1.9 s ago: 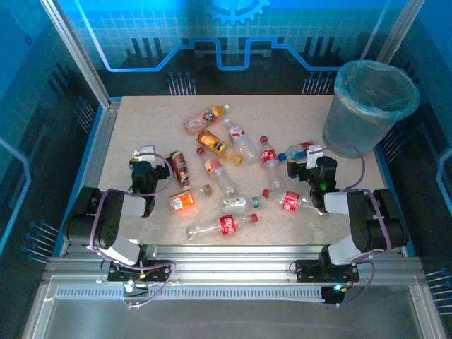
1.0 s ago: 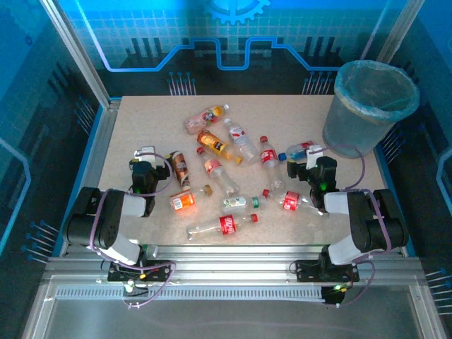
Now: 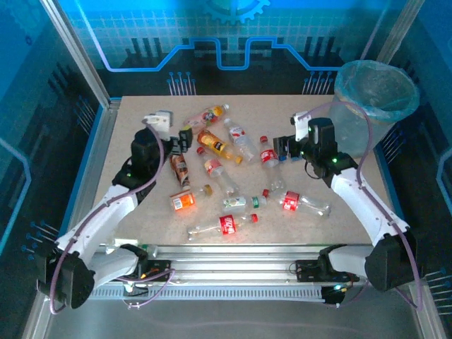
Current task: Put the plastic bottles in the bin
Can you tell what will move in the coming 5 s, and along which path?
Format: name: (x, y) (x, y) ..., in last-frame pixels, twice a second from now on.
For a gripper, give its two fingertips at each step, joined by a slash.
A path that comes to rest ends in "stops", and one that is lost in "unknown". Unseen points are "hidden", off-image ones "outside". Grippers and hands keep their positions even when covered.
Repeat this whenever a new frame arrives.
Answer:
clear cola bottle with red label: (271, 164) (271, 164) (271, 164) (271, 164) (272, 164) (275, 147) hidden hidden hidden hidden (345, 45)
robot's left gripper: (164, 124)/(187, 127) (243, 145)/(256, 164) (251, 162)/(260, 182) (250, 160)/(259, 181) (250, 160)/(259, 182) (249, 159)/(258, 180) (266, 123)/(280, 144) (292, 130)/(305, 150) (286, 133)/(300, 153) (282, 129)/(297, 150) (286, 129)/(302, 149)
robot's right gripper: (277, 140)/(298, 135) (265, 138)/(279, 136) (260, 140)/(272, 138) (257, 142)/(270, 139) (258, 146)/(268, 143) (261, 134)/(267, 132) (290, 69)/(297, 67) (331, 61)/(340, 61) (336, 24)/(345, 26) outside (337, 5)/(343, 8)

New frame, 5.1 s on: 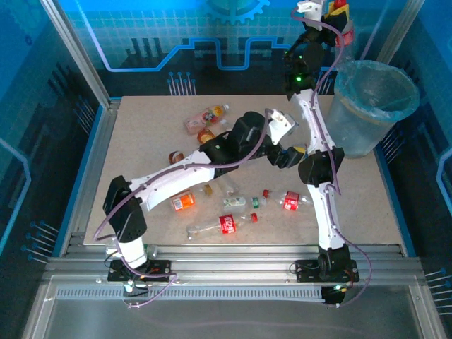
clear cola bottle with red label: (345, 45) (350, 48) (357, 50) (365, 57) (365, 57) hidden hidden hidden hidden hidden hidden
robot's left gripper: (287, 131)/(302, 151) (287, 135)/(302, 152) (285, 137)/(300, 154) (282, 138)/(297, 154) (281, 140)/(297, 155) (278, 140)/(294, 155) (243, 123)/(264, 138) (215, 152)/(236, 167) (221, 165)/(235, 187) (229, 192)/(231, 221) (228, 193)/(229, 223)
robot's right gripper: (339, 5)/(345, 7) (340, 7)/(346, 9) (343, 9)/(348, 10) (349, 15)/(353, 15) (347, 14)/(354, 14) (336, 16)/(350, 13) (287, 68)/(308, 62) (274, 160)/(288, 151) (274, 197)/(280, 183) (272, 198)/(275, 185) (271, 198)/(274, 185)

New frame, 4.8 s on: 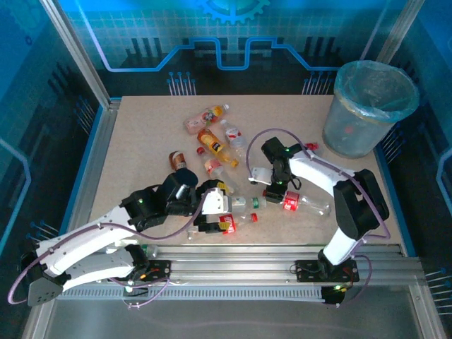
clear cola bottle with red label: (298, 203) (298, 205) (297, 207) (302, 204) (305, 153) (312, 95) (334, 57) (338, 52) (341, 48) (335, 48) (321, 52)
robot's left gripper: (228, 193)/(229, 222) (227, 193)/(229, 222) (227, 192)/(228, 221) (226, 192)/(228, 221) (231, 166)/(239, 195) (259, 125)/(275, 153) (261, 125)/(278, 151) (267, 122)/(283, 148) (267, 123)/(283, 149) (267, 123)/(283, 149) (266, 127)/(282, 154)
robot's right gripper: (271, 198)/(274, 185) (271, 197)/(274, 185) (272, 190)/(276, 180) (273, 188)/(276, 183) (275, 144)/(279, 139) (300, 53)/(307, 48) (335, 8)/(344, 5) (339, 1)/outside outside outside outside

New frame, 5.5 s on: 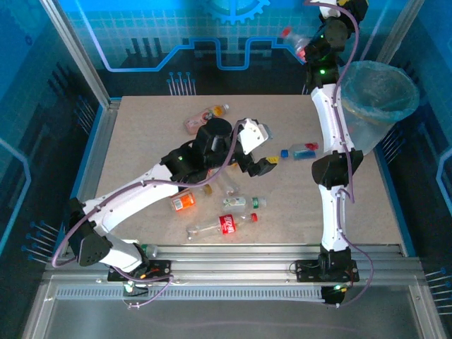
clear cola bottle with red label: (308, 55) (272, 90) (272, 94) (274, 95) (274, 95) (274, 95) (274, 95) (274, 95) (274, 95) (274, 95) (269, 95)
robot's left gripper: (262, 130)/(276, 156) (245, 122)/(263, 144) (203, 119)/(226, 128) (197, 134)/(220, 140) (194, 137)/(217, 142) (196, 140)/(220, 144) (198, 142)/(221, 146) (199, 143)/(221, 147) stops
robot's right gripper: outside (316, 13)/(332, 6) (269, 71)/(286, 66) (273, 89)/(290, 91) (279, 90)/(299, 97) (285, 94)/(303, 104) (282, 93)/(300, 102) (275, 95)/(292, 99) (280, 97)/(298, 102) (286, 86)/(304, 94) (280, 91)/(297, 98)

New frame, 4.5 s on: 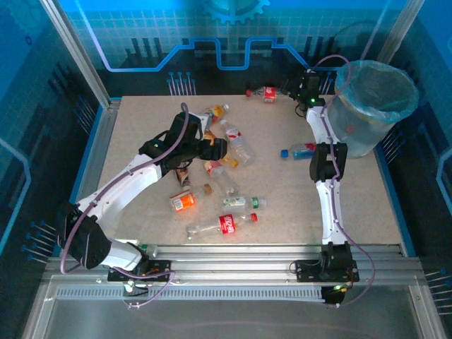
clear cola bottle with red label: (274, 95) (269, 95) (263, 96) (256, 98) (249, 101) (247, 101) (244, 109) (242, 110) (276, 99) (318, 86) (361, 73)
robot's left gripper: (201, 143)/(223, 146) (202, 143)/(224, 145) (202, 143)/(224, 146) (201, 147)/(223, 149) (200, 147)/(221, 149) (197, 146)/(219, 148) (193, 148)/(215, 150) (192, 150)/(214, 153) (191, 150)/(213, 152) (192, 140)/(215, 145) (200, 138)/(221, 143)
robot's right gripper: (286, 86)/(304, 94) (280, 91)/(297, 98) (268, 100)/(283, 103) (255, 104)/(268, 102) (244, 85)/(262, 77) (247, 109)/(264, 100) (244, 125)/(254, 120) (240, 111)/(256, 102) (246, 125)/(255, 120) (274, 77)/(288, 73) (353, 94)/(371, 97)

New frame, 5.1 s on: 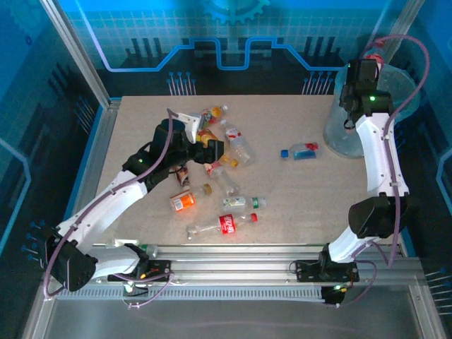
clear water bottle with white cap: (238, 143) (238, 143) (238, 143) (238, 143) (238, 143) (238, 143) (249, 108) (302, 61) (344, 41) (360, 43) (367, 61)
robot's left gripper: (200, 138)/(221, 143) (200, 144)/(221, 149) (200, 146)/(221, 151) (194, 150)/(216, 154) (188, 158)/(210, 160) (183, 161)/(206, 163) (184, 160)/(207, 161) (236, 123)/(256, 127) (292, 104)/(308, 112) (285, 124)/(301, 131) (284, 126)/(300, 131)
robot's right gripper: (353, 96)/(371, 99) (355, 92)/(371, 104) (346, 81)/(363, 99) (261, 92)/(285, 89) (235, 139)/(254, 132) (231, 145)/(246, 141) (236, 134)/(247, 131) (298, 51)/(315, 49) (335, 55)/(350, 56) (360, 45)/(374, 50) (357, 54)/(377, 62)

